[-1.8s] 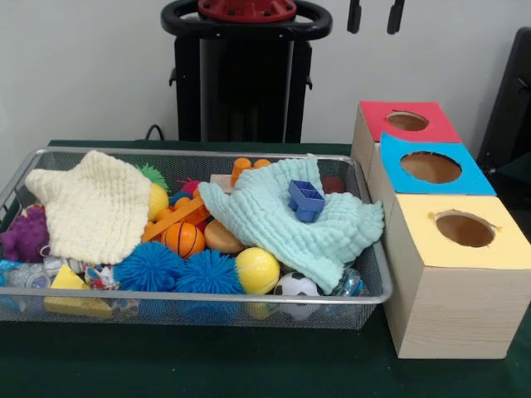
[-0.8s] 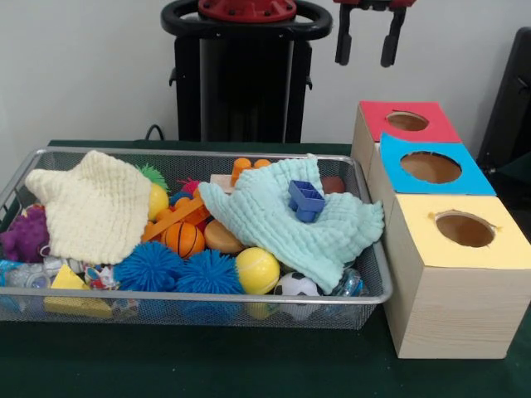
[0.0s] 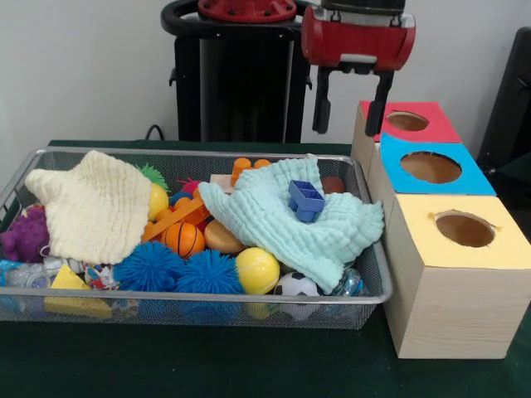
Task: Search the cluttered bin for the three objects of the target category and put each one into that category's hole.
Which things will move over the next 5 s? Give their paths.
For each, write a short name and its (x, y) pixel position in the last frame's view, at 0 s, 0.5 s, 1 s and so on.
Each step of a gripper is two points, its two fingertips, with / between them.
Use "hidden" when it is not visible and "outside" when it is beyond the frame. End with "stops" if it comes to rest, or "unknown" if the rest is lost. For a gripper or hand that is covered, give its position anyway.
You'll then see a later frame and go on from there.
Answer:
gripper: (358, 133)/(321, 131) (362, 164)/(325, 163) (358, 176)/(323, 176) (345, 183)/(309, 182) (333, 205)/(298, 204) (330, 229)/(297, 229) (330, 260)/(307, 260) (336, 266)/(336, 266) (341, 266)/(341, 266) (344, 270)/(344, 270) (357, 277)/(327, 278)

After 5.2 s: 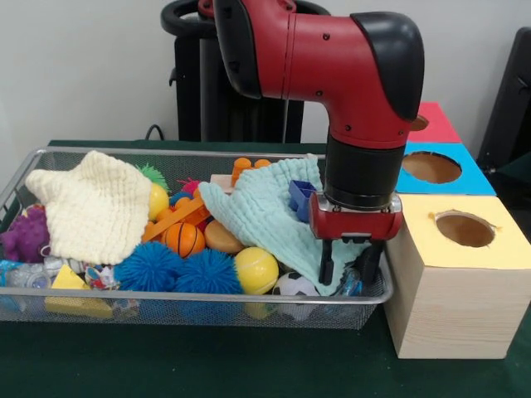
crushed clear plastic bottle with blue label: (344, 292) (344, 292) (342, 292) (345, 285) (357, 262) (368, 224) (360, 187) (363, 158) (390, 134) (405, 127) (412, 128)
gripper: (357, 281)/(326, 282) (355, 283)/(325, 283) (345, 283)/(337, 283) (349, 277)/(341, 277) (359, 242)/(350, 242) (370, 200)/(361, 199) (363, 163)/(354, 163) (366, 134)/(357, 134) (394, 104)/(385, 104) (410, 102)/(401, 102) (413, 104)/(405, 104)

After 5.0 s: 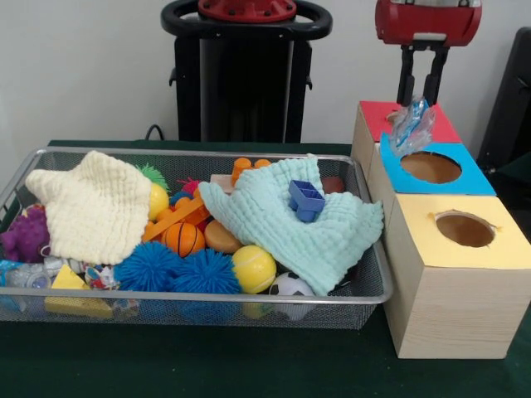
crushed clear plastic bottle with blue label: (412, 128) (421, 124) (424, 122) (425, 125) (437, 130) (457, 142) hidden hidden hidden hidden hidden
gripper: (413, 104)/(405, 104) (422, 101)/(414, 100) (426, 99)/(417, 99) (428, 102)/(419, 102) (436, 101)/(424, 101) (443, 101)/(411, 99) (442, 101)/(410, 99) (404, 108)/(371, 105) (315, 133)/(281, 127) (273, 138)/(237, 132) (244, 139)/(207, 133)

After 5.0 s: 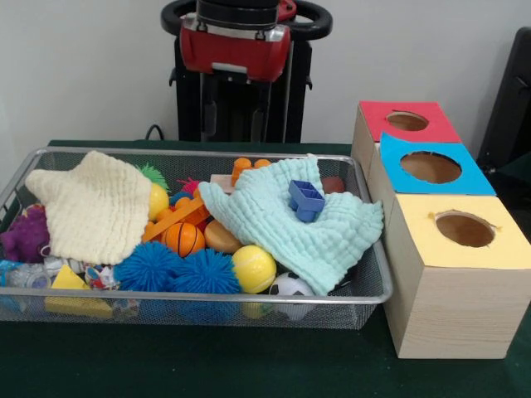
gripper: (244, 139)/(207, 133) (219, 167)/(181, 164) (166, 197)/(127, 197) (133, 203)/(95, 204) (94, 202)/(55, 202) (50, 223)/(10, 222) (52, 252)/(13, 251) (58, 255)/(20, 255) (57, 256)/(19, 255) (52, 254)/(13, 254) (34, 259)/outside

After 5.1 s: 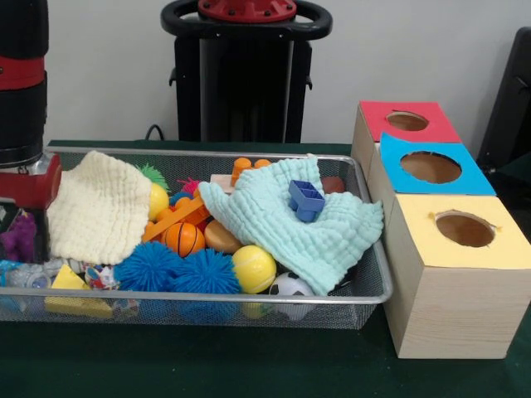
gripper: (30, 262)/outside (25, 267)/outside (28, 273)/outside (37, 282)/outside (58, 290)/(18, 288) (65, 277)/(27, 275) (61, 273)/(24, 271) (60, 273)/(23, 271) (60, 276)/(24, 275) (55, 281)/(18, 279) (51, 284)/(14, 282)

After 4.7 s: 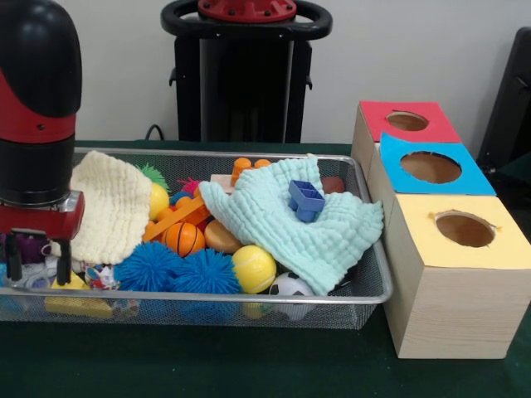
crushed clear plastic bottle with open neck: (22, 284) (21, 285) (20, 286) (19, 284) (12, 275) stops
gripper: (53, 282)/(17, 280) (38, 286)/(21, 285) (30, 288)/(30, 288) (29, 286)/(29, 286) outside outside outside outside (8, 223)/(8, 223) (25, 231)/(16, 230) (44, 235)/(7, 231)

